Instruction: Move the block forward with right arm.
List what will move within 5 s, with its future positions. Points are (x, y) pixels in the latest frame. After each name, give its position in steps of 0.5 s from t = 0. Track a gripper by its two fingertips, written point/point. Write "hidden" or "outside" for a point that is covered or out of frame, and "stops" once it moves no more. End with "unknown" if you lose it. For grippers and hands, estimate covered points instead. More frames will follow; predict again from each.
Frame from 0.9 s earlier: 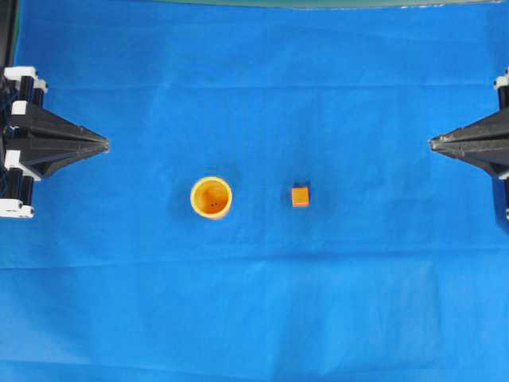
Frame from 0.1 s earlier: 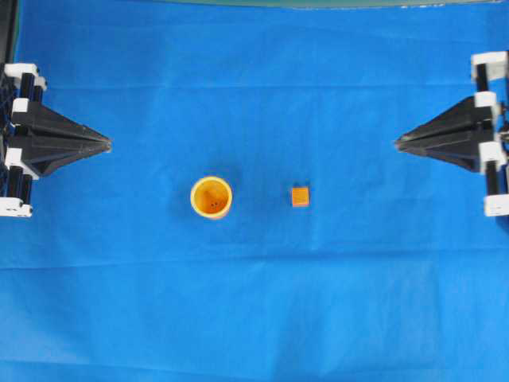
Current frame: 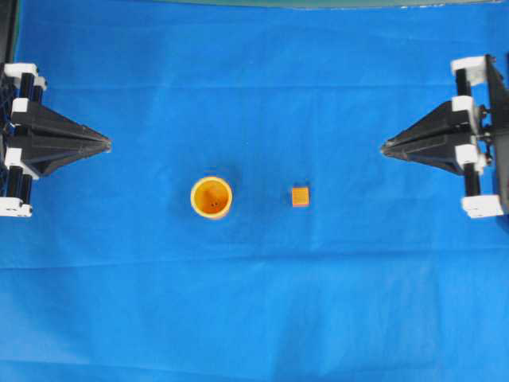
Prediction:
small orange block: (300, 197) (300, 197) (300, 197) (300, 197) (300, 197) (300, 197) (300, 197) (311, 193) (321, 190) hidden hidden
robot's left gripper: (86, 154)/(85, 163) (86, 153)/(85, 162) (76, 150)/(75, 160) stops
robot's right gripper: (371, 166)/(370, 145) (329, 175)/(329, 157) (290, 199)/(290, 158) (286, 220)/(284, 177) (284, 227)/(281, 182) (281, 222)/(279, 178) (282, 221)/(280, 183) (287, 226)/(285, 191) (303, 217)/(300, 177) (313, 225)/(308, 181) (319, 272)/(311, 225)

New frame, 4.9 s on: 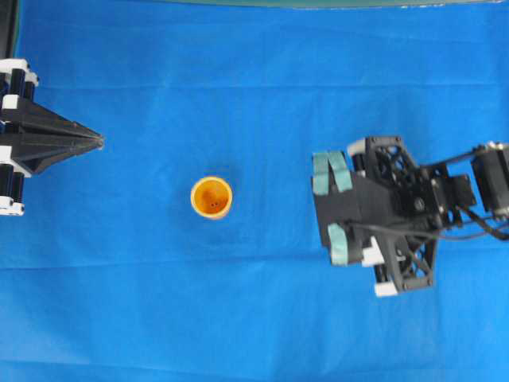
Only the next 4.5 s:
small orange block: hidden (343, 287) (350, 330) (357, 372) hidden hidden hidden hidden hidden hidden
robot's right gripper: (319, 263)/(310, 217) (328, 325)/(314, 275) (348, 380)/(330, 325) outside/(328, 377) outside outside outside stops

